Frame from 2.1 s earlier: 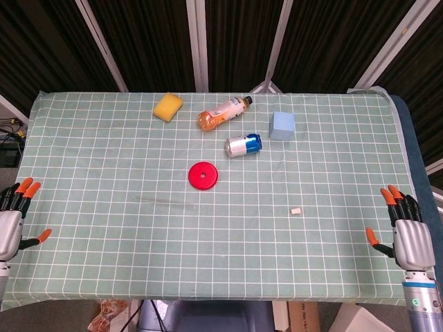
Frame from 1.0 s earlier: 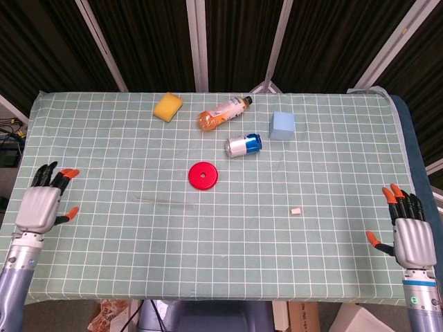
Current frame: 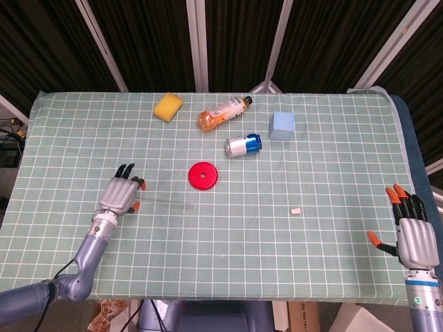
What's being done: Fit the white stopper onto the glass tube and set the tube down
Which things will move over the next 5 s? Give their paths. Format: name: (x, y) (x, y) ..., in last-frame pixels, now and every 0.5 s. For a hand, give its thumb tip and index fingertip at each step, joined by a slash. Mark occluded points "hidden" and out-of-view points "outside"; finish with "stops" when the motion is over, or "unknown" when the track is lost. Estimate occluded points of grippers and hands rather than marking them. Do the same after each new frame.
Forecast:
clear glass tube: (165, 202) (165, 202) (165, 202) (165, 202) (168, 196) (170, 180) (167, 172) (167, 171) (165, 171) stops
left robot hand: (138, 203)/(144, 189) (147, 203)/(153, 192) (153, 205)/(159, 195) (156, 203)/(162, 194) (160, 198)/(165, 191) (160, 185)/(165, 177) (156, 176)/(161, 168) (156, 176)/(162, 168) (155, 175)/(160, 167) stops
right robot hand: (369, 232)/(387, 188) (368, 232)/(386, 188) (368, 232)/(386, 188) (368, 232)/(386, 188) (368, 232)/(386, 189) (362, 232)/(376, 192) (334, 224)/(334, 200) (308, 220)/(306, 202) (300, 218)/(298, 204) (299, 215)/(298, 204) (298, 214)/(298, 205)

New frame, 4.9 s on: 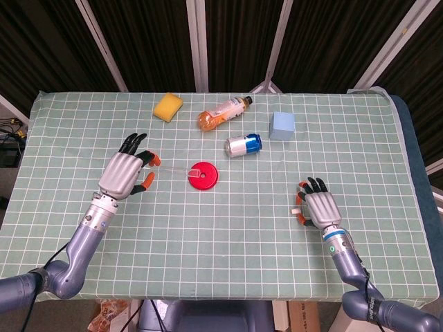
clear glass tube: (164, 169) (163, 169) (161, 169) (170, 169) (184, 172) (192, 172) (196, 173) (199, 174) (204, 175) (208, 175) (210, 176)
white stopper: (296, 211) (296, 211) (296, 210) (312, 186) (313, 162) (294, 161) (276, 163) (261, 165) (257, 165) (252, 165) (246, 167)
left robot hand: (153, 173)/(159, 165) (152, 173)/(158, 165) (150, 174)/(156, 165) (162, 174)/(167, 166) (180, 176)/(184, 168) (186, 176)/(190, 169) (190, 177)/(193, 170) (192, 178)/(196, 171) (198, 179)/(201, 172) (202, 179)/(205, 172) (204, 180)/(206, 172)
right robot hand: (298, 214)/(298, 205) (298, 214)/(298, 207) (298, 214)/(298, 207) (314, 190)/(315, 182) (315, 166)/(316, 157) (296, 165)/(295, 156) (279, 166)/(275, 157) (264, 169)/(260, 159) (260, 169)/(255, 159) (256, 169)/(251, 159) (251, 170)/(246, 160)

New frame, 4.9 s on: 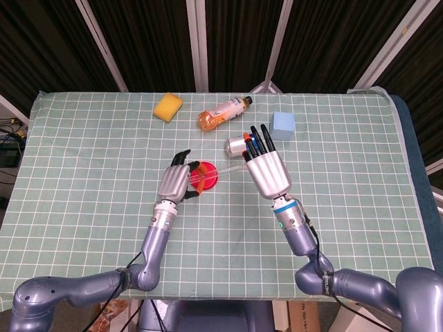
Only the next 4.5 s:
clear glass tube: (210, 176) (210, 176) (210, 176) (210, 177) (210, 177) (206, 176) (200, 180) (195, 204) (192, 214) (192, 214)
white stopper: (246, 167) (246, 167) (245, 168) (243, 170) (242, 171) (237, 169) (235, 177) (227, 208) (224, 216) (224, 216)
left robot hand: (204, 180)/(206, 172) (204, 181)/(207, 173) (204, 181)/(207, 174) (204, 182)/(207, 174) (204, 182)/(207, 174) (200, 180)/(203, 173) (195, 185)/(199, 176) (186, 207)/(191, 200) (177, 219)/(186, 191) (128, 210)/(128, 170)
right robot hand: (251, 170)/(246, 160) (251, 170)/(246, 160) (249, 172)/(244, 162) (247, 174)/(241, 163) (245, 175)/(238, 165) (249, 173)/(237, 150) (258, 173)/(244, 136) (267, 170)/(255, 133) (274, 174)/(263, 137) (321, 199)/(322, 158)

